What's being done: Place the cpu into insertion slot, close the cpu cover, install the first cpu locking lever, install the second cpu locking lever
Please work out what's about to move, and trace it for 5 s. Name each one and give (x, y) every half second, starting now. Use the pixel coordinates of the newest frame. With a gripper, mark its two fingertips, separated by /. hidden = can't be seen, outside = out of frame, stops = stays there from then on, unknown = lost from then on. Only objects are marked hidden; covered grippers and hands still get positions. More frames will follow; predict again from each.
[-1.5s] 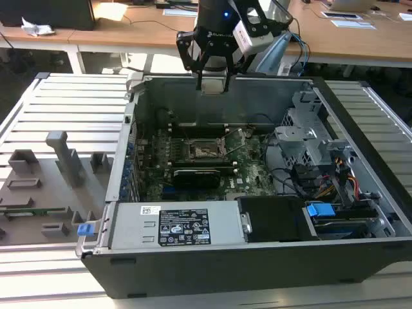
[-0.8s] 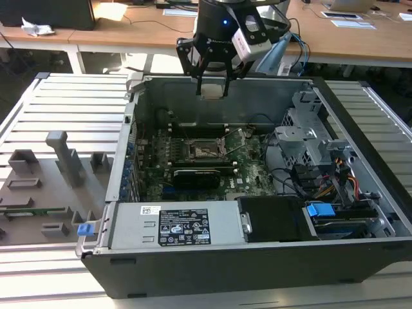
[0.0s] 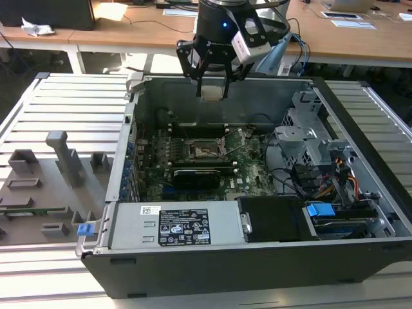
silver cpu chip: (212, 93) (211, 95) (211, 97) (211, 98) (211, 100) (210, 101) (210, 103) (210, 105) (210, 106) stops
gripper: (223, 96)/(200, 95) (222, 97)/(200, 96) (222, 99)/(200, 98) (222, 100)/(200, 99) (222, 102)/(200, 101) (221, 104)/(200, 103) (221, 106)/(200, 105) (221, 107)/(200, 106) (221, 108)/(199, 107) stops

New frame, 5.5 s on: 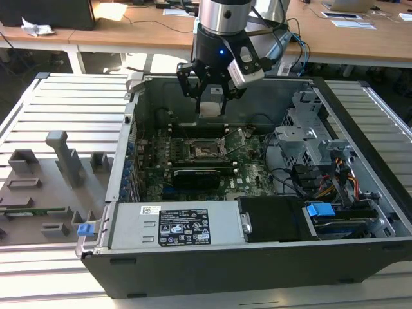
silver cpu chip: (210, 109) (210, 111) (209, 112) (209, 114) (209, 115) (209, 116) (209, 117) (209, 118) (209, 119) (209, 121) (209, 123)
gripper: (220, 112)/(199, 111) (220, 113)/(199, 113) (220, 115)/(199, 114) (220, 117)/(199, 116) (220, 118)/(199, 117) (220, 119)/(199, 118) (219, 119)/(199, 119) (219, 120)/(199, 120) (219, 121)/(199, 121) (219, 123)/(199, 123) (219, 125)/(198, 124)

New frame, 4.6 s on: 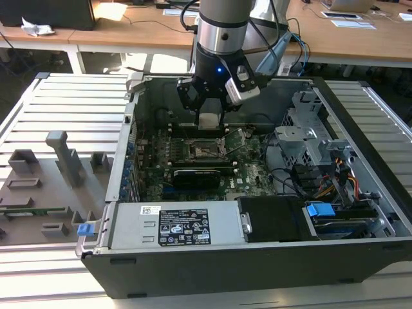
silver cpu chip: (209, 121) (209, 124) (209, 126) (210, 129) (210, 131) stops
gripper: (219, 124)/(199, 123) (219, 125)/(198, 124) (219, 128)/(199, 128) (220, 132)/(199, 131) (221, 134)/(201, 133) stops

